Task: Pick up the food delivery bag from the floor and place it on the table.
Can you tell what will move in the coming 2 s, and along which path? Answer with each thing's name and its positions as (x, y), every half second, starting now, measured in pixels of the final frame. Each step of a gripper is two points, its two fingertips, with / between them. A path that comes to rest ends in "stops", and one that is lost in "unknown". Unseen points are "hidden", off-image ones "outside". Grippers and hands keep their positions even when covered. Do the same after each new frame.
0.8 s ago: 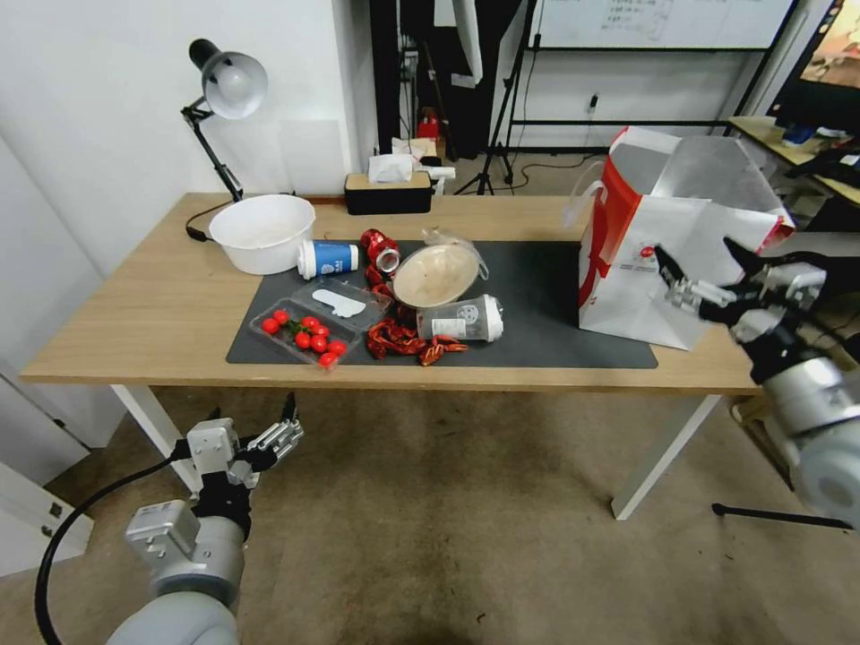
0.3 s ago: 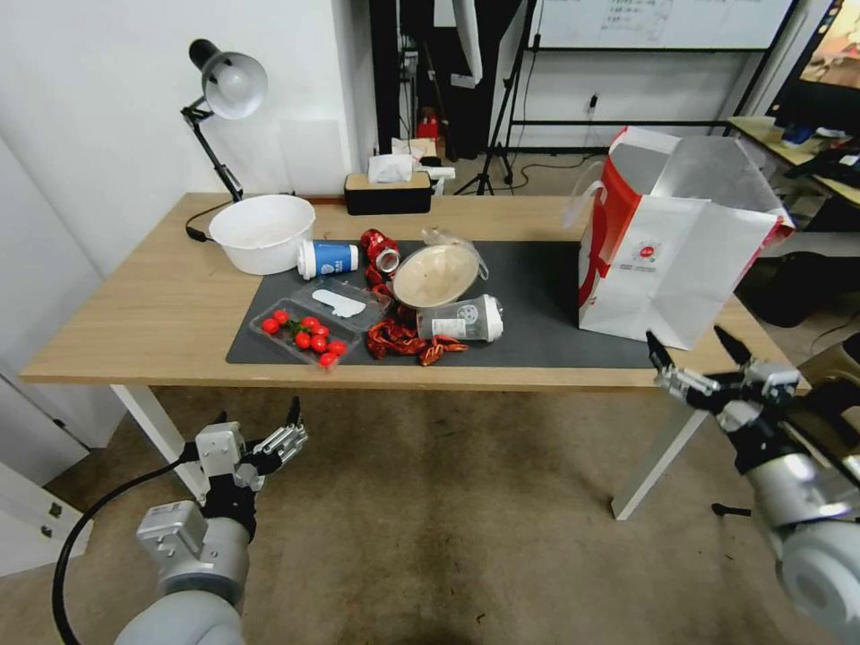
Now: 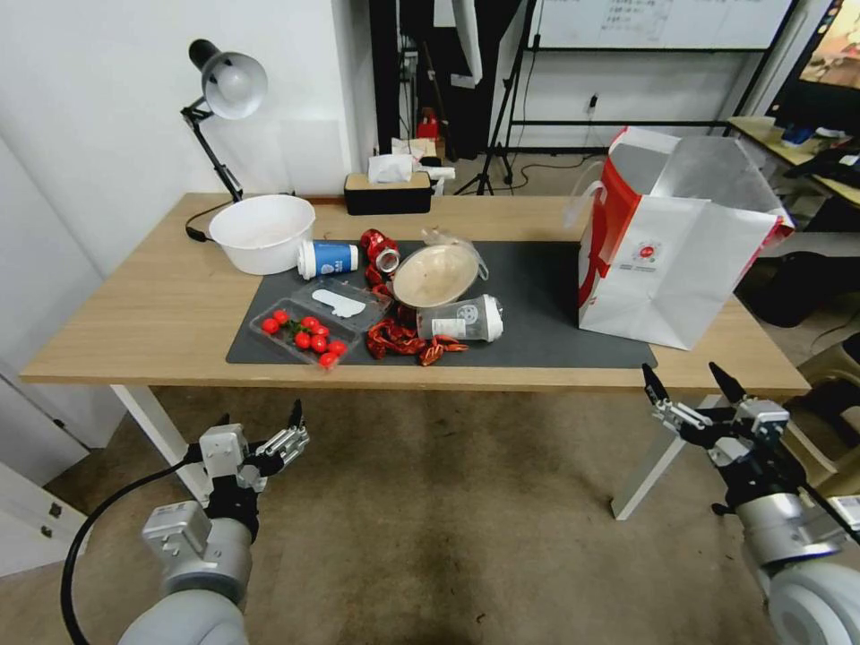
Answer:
robot's right gripper: (721, 296)/(654, 302) (707, 376)/(644, 376) (688, 387)/(629, 386) stops

